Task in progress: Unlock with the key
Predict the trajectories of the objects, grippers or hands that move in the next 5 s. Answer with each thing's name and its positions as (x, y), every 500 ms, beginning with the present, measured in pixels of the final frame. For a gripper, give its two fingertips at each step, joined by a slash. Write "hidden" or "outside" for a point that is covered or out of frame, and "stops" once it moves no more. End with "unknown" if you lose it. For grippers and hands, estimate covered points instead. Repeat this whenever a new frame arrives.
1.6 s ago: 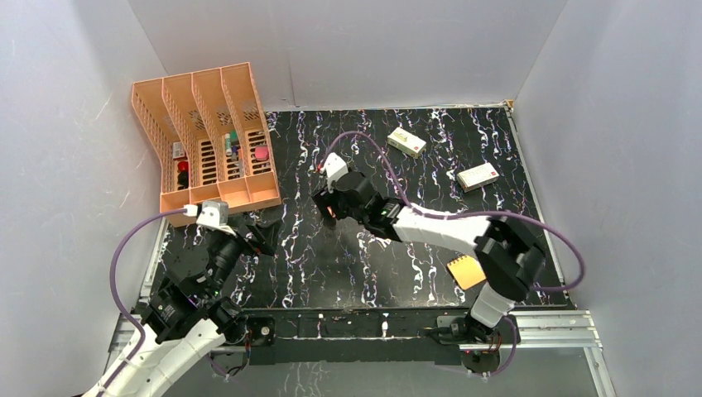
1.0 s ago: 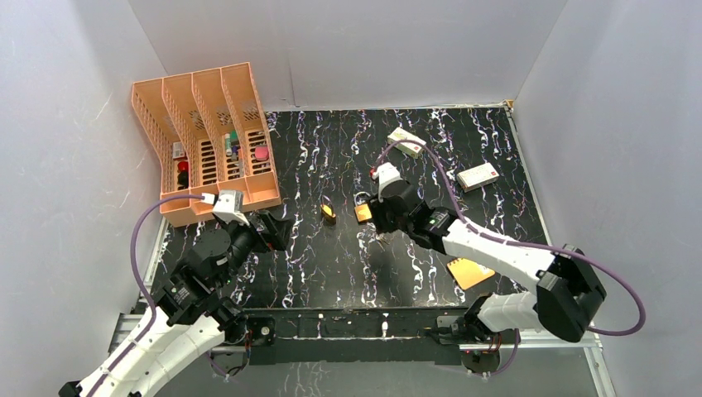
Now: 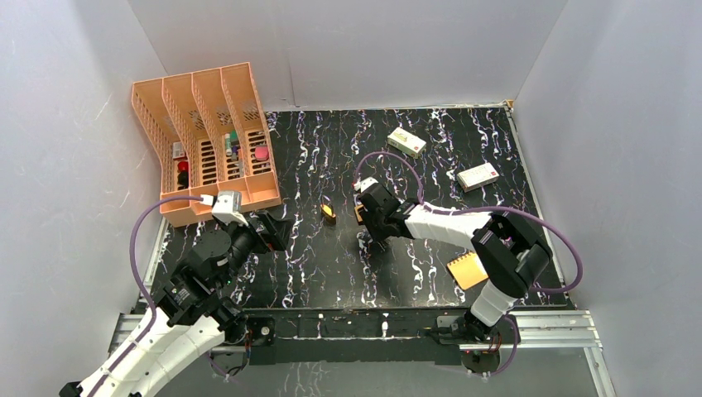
small metal keys on ring: hidden hidden hidden hidden (359, 199) (358, 199) (359, 198) (359, 199) (353, 199) (342, 192) (339, 184)
robot's left gripper: (261, 218)/(292, 219) (261, 218)/(291, 218) (260, 218)/(291, 218) (274, 210)/(303, 215) (329, 184)/(345, 211) (354, 186)/(360, 210) (361, 193)/(363, 208) (363, 201)/(363, 202) (360, 202)/(360, 203) (351, 203)/(351, 205) (339, 186)/(340, 188)
robot's right gripper: (373, 234)/(381, 230) (378, 232)/(378, 232) (379, 218)/(379, 218) (373, 204)/(373, 204) (362, 190)/(362, 190) (360, 195)/(360, 195) (360, 193)/(360, 193) (361, 188)/(361, 188) (361, 194)/(367, 185) (358, 200)/(366, 183) (354, 197)/(360, 177)

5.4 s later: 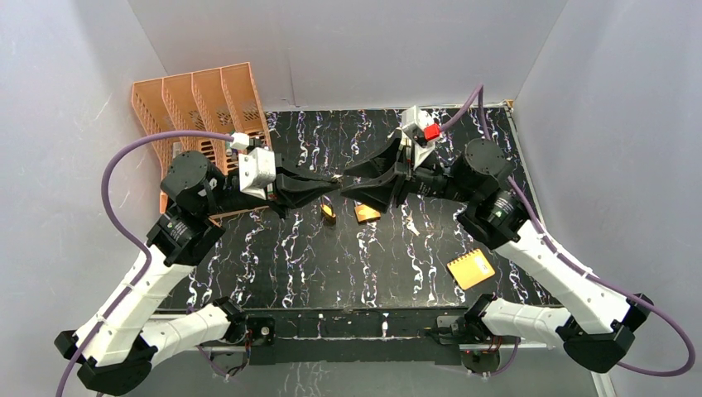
small metal keys on ring: (338, 179) (336, 179) (336, 178) (340, 175) (351, 162) (363, 140) (366, 139) (369, 145) stops
robot's left gripper: (341, 182)/(341, 184) (341, 182)/(341, 185) (341, 182)/(341, 184) (340, 179)/(341, 182) (303, 155)/(323, 202) (344, 146)/(364, 155) (350, 120)/(358, 115) (371, 134)/(374, 132) (369, 139)/(371, 138) (370, 141)/(372, 140) (365, 145)/(366, 144)
robot's right gripper: (340, 189)/(343, 170) (334, 186)/(336, 173) (335, 187)/(335, 176) (337, 184)/(337, 184) (361, 158)/(361, 158) (370, 129)/(370, 129) (371, 132)/(371, 132) (374, 132)/(374, 132) (375, 131)/(375, 131) (375, 132)/(375, 132) (370, 140)/(377, 128)

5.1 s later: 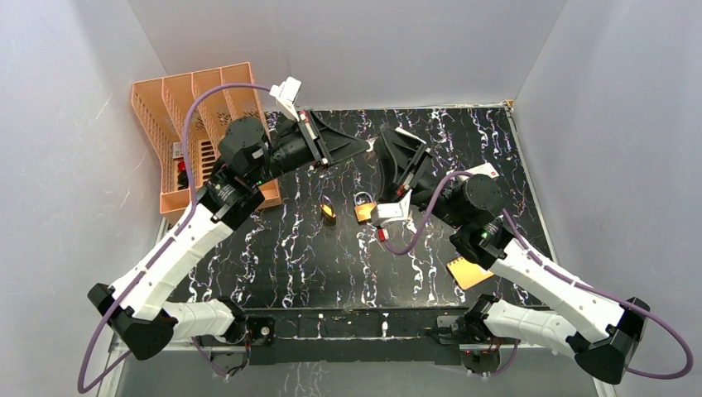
small metal keys on ring: (371, 146) (344, 146) (319, 146) (308, 146) (313, 147) (312, 151) (322, 162) (342, 181) (348, 193) stops
robot's left gripper: (368, 144)/(369, 143) (327, 140)/(327, 140) (311, 147)/(311, 148) (305, 149)/(305, 151) (310, 151)/(311, 152) (311, 151)/(312, 153) (309, 146)/(316, 164) (281, 126)/(295, 152) (345, 161)/(347, 175) (350, 176)/(350, 186) (353, 181)/(353, 186)
robot's right gripper: (372, 137)/(378, 128) (360, 145)/(379, 117) (321, 156)/(325, 141) (324, 152)/(324, 139) (316, 147)/(316, 138) (314, 144)/(314, 142) (314, 147)/(314, 147) (338, 153)/(338, 153) (346, 184)/(346, 184) stops

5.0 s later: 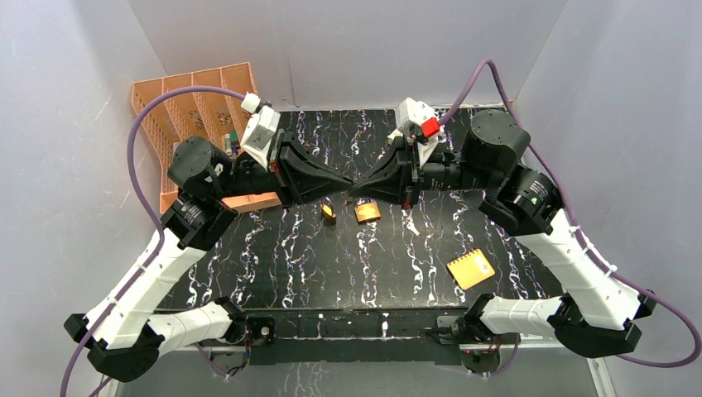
small metal keys on ring: (351, 197) (360, 242) (372, 279) (376, 277) hidden hidden hidden (359, 211) (359, 200) (358, 195) (358, 194)
robot's left gripper: (353, 182)/(353, 184) (351, 180)/(351, 182) (347, 177)/(347, 179) (302, 193)/(323, 216) (273, 208)/(298, 214) (264, 210)/(290, 214) (263, 211)/(289, 214) (293, 200)/(315, 208) (342, 186)/(353, 210) (364, 183)/(366, 208) (367, 196)/(367, 208)
robot's right gripper: (347, 188)/(347, 188) (347, 193)/(347, 189) (350, 187)/(350, 187) (368, 238)/(375, 232) (366, 282)/(377, 275) (369, 278)/(378, 273) (375, 273)/(375, 273) (360, 209)/(360, 209) (359, 186)/(359, 186) stops

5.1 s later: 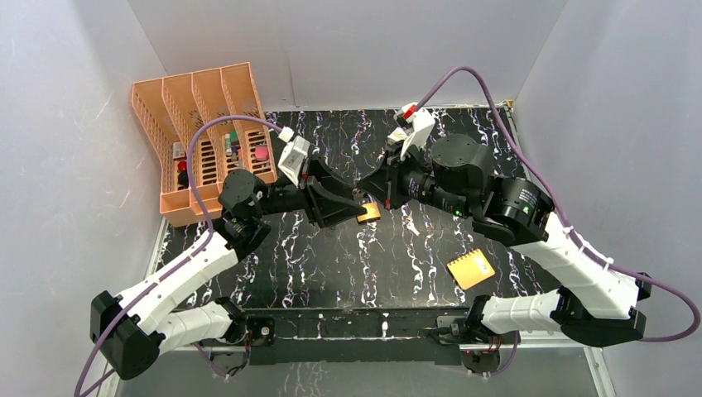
robot's left gripper: (368, 196)/(367, 208) (366, 198)/(366, 204) (359, 196)/(360, 207) (358, 187)/(361, 210) (365, 191)/(366, 205) (364, 196)/(365, 200) (363, 198)/(363, 199) (359, 203)/(359, 204) (359, 201)/(359, 202) (360, 200)/(360, 202) (352, 197)/(352, 199)

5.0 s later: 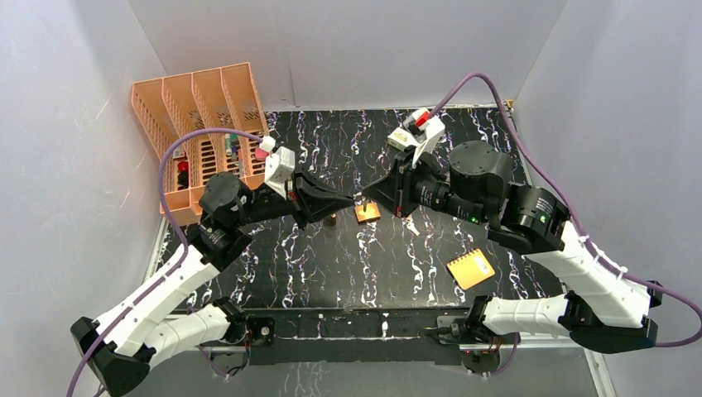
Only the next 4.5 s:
small metal keys on ring: (362, 202) (370, 257) (371, 266) (371, 267) (371, 267) (367, 266) (369, 237) (378, 201) (379, 205) (373, 196)
robot's left gripper: (354, 199)/(355, 201) (351, 196)/(351, 197) (314, 200)/(333, 220) (292, 218)/(314, 224) (289, 219)/(313, 224) (290, 219)/(314, 224) (292, 215)/(316, 220) (328, 182)/(344, 202) (363, 189)/(363, 216) (375, 201)/(370, 219)
robot's right gripper: (362, 190)/(364, 189) (361, 192)/(362, 192) (365, 253)/(375, 248) (362, 255)/(373, 254) (365, 258)/(374, 257) (370, 261)/(371, 260) (372, 237)/(372, 237) (384, 192)/(384, 192) (379, 199)/(379, 199) (374, 193)/(374, 193)

